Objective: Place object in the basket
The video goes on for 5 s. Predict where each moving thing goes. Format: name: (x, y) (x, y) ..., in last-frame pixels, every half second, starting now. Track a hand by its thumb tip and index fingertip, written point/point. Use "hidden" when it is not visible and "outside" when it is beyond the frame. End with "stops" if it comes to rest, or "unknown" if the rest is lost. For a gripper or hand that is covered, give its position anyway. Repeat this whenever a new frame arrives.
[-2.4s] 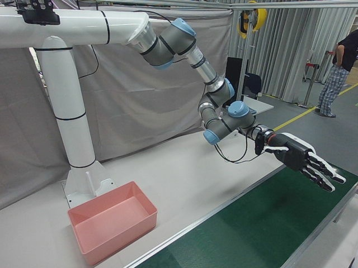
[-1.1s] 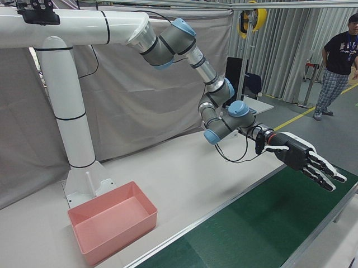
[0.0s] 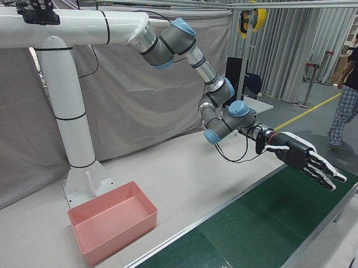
five-fingered robot hand: (266, 149)/(346, 180) (267, 147)/(347, 178) (267, 146)/(347, 176) (266, 145)/(347, 175) (263, 149)/(343, 180) (260, 154)/(339, 186) (255, 161)/(334, 195) (243, 176)/(325, 212) (228, 191)/(307, 230) (209, 207)/(271, 246) (205, 219)/(267, 254)

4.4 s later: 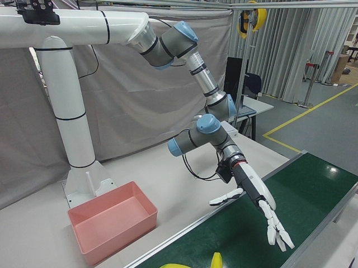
yellow banana bunch: (204, 265) (204, 263) (205, 261) (206, 260) (210, 258) (215, 256) (219, 255) (220, 248) (220, 241) (208, 195) (186, 171)
five-fingered robot hand: (210, 204)/(272, 244) (206, 216)/(268, 252) (202, 228)/(263, 260) (197, 241)/(258, 267) (200, 244)/(258, 267) (203, 247)/(257, 267) (205, 250)/(256, 267) (213, 248)/(246, 263) (222, 246)/(235, 259) (205, 197)/(217, 210) (182, 171)/(191, 185)

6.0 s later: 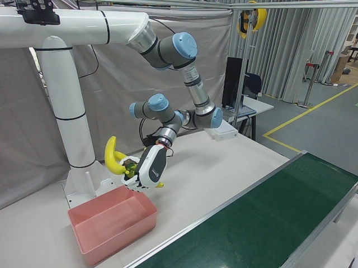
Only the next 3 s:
yellow banana bunch: (126, 165) (118, 166) (112, 177) (107, 199) (103, 214) stops
five-fingered robot hand: (121, 164)/(124, 181) (110, 159)/(113, 186) (106, 157)/(110, 193) (109, 159)/(114, 200) (113, 156)/(118, 201) (119, 144)/(123, 183) (121, 137)/(125, 174)

